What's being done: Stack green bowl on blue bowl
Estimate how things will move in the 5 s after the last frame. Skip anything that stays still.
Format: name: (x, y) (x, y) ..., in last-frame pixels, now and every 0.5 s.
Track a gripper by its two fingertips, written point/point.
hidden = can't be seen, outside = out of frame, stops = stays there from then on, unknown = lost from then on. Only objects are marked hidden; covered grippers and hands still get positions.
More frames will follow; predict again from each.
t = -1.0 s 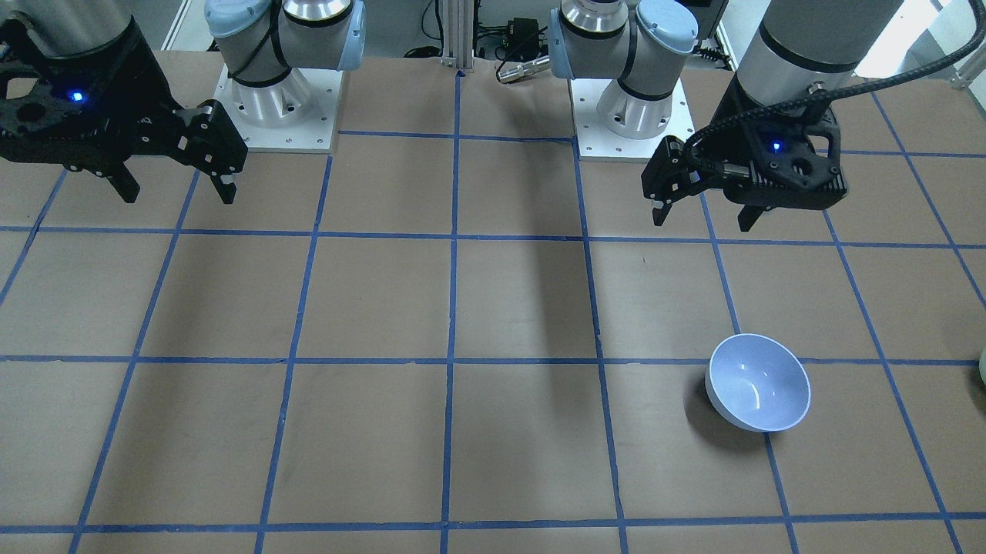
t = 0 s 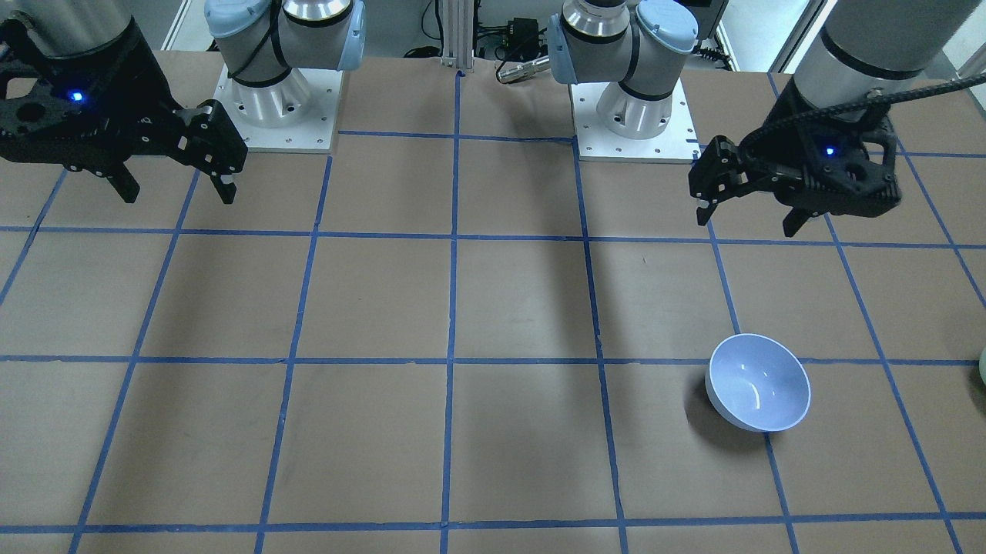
green bowl: (984, 368) (984, 368) (984, 368) (984, 368) (984, 368) (984, 368) (984, 368) hidden hidden (917, 388) (861, 384)
robot's left gripper: (782, 230)/(704, 219) (911, 233)/(838, 204) outside/(955, 228) outside outside outside outside outside outside (899, 342)/(898, 339) (793, 333)/(792, 329)

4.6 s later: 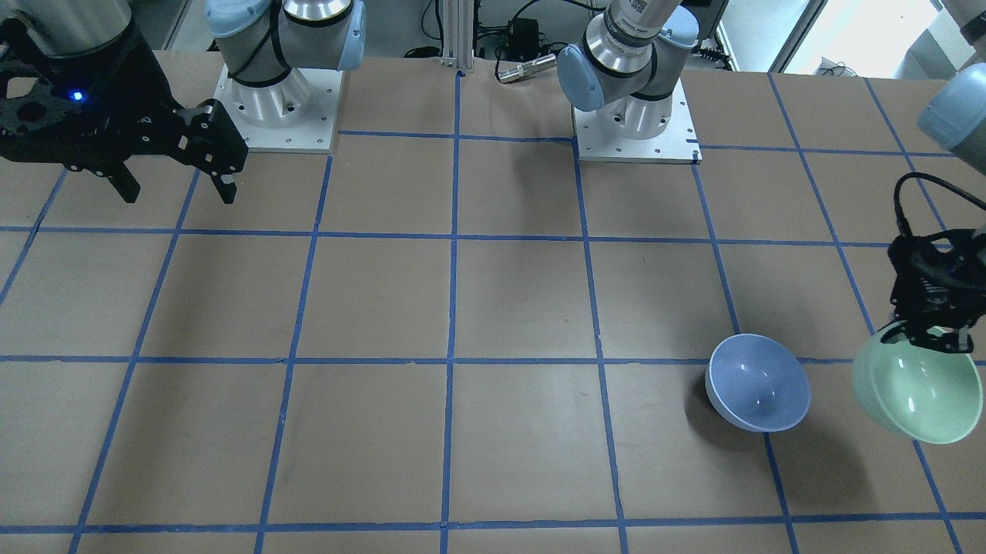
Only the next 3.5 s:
green bowl: (917, 388) (855, 384) (793, 380) (763, 378) stops
robot's left gripper: (886, 341)/(884, 337) (786, 332)/(785, 329) (758, 332)/(757, 329) (786, 346)/(771, 312) (857, 291)/(814, 231) (863, 236)/(790, 198) (743, 215)/(666, 199) (695, 207)/(619, 201)

